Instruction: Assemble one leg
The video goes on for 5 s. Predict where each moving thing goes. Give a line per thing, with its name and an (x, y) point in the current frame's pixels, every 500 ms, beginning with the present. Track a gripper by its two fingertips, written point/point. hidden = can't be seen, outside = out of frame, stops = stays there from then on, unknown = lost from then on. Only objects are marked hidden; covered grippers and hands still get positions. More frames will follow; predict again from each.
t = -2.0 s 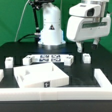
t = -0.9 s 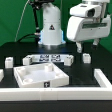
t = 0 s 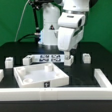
white square tabletop: (41, 76) (41, 76) (41, 76) (41, 76) (41, 76) (41, 76) (41, 76) (42, 76) (53, 77) (68, 78) (76, 78)
gripper: (68, 59)/(73, 53) (59, 63)/(57, 57) (57, 63)/(55, 57) (43, 65)/(38, 60) (39, 69)/(34, 63) (40, 71)/(36, 66) (38, 69)/(37, 69) (38, 69)/(37, 69) (50, 69)/(50, 69) (68, 71)/(67, 70) (78, 72)/(77, 72)

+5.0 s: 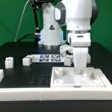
gripper: (78, 72)/(77, 72) (78, 74)/(77, 70) (78, 75)/(77, 69) (79, 67)/(78, 62) (80, 60)/(81, 56) (77, 60)/(85, 56) (80, 58)/(95, 56) (82, 58)/(96, 57) (81, 57)/(94, 56) (80, 56)/(93, 56) (80, 57)/(93, 56)

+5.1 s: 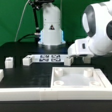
white table leg with tags: (87, 58) (87, 58) (86, 58) (87, 53) (88, 49) (90, 45) (92, 43) (95, 42) (95, 45) (93, 49) (95, 55)
gripper: (80, 57)/(93, 56) (79, 58)/(92, 58) (83, 58)/(89, 58) (83, 58)/(88, 58) (84, 49)/(90, 48) (87, 44)/(93, 44) (88, 42)/(95, 41) (91, 40)/(98, 40) (91, 45)/(98, 44) (90, 46)/(97, 45) (90, 53)/(98, 52)

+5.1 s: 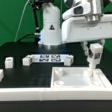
white table leg with tags: (95, 56) (94, 62) (94, 67) (97, 67) (98, 64) (98, 67) (98, 70) (98, 69) (95, 68) (96, 68) (97, 69)
gripper: (90, 55)/(98, 54) (89, 60)/(97, 59) (90, 67)/(97, 66) (92, 68)/(100, 66) (94, 62)/(102, 61) (94, 69)/(102, 68) (93, 69)/(101, 68) (93, 68)/(101, 68) (91, 66)/(98, 65) (95, 66)/(102, 65) (92, 67)/(99, 66)

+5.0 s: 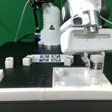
white table leg with tags: (97, 69) (97, 71) (97, 73) stops
gripper: (92, 67)/(99, 66) (92, 70)/(99, 69) (92, 72)/(99, 71) (87, 72)/(103, 70) (86, 71)/(103, 69) (87, 68)/(103, 65) (85, 70)/(101, 65) (86, 70)/(102, 65) (88, 70)/(106, 65) (93, 69)/(101, 67) (93, 68)/(102, 67)

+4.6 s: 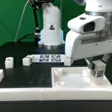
gripper: (93, 68)/(101, 67) (93, 67)/(103, 67) (93, 66)/(102, 69) (94, 66)/(101, 69) (90, 66)/(110, 70) (89, 68)/(111, 68) (89, 70)/(108, 67) (94, 69)/(102, 68) (93, 69)/(102, 69) (93, 68)/(101, 70) (91, 67)/(103, 72)

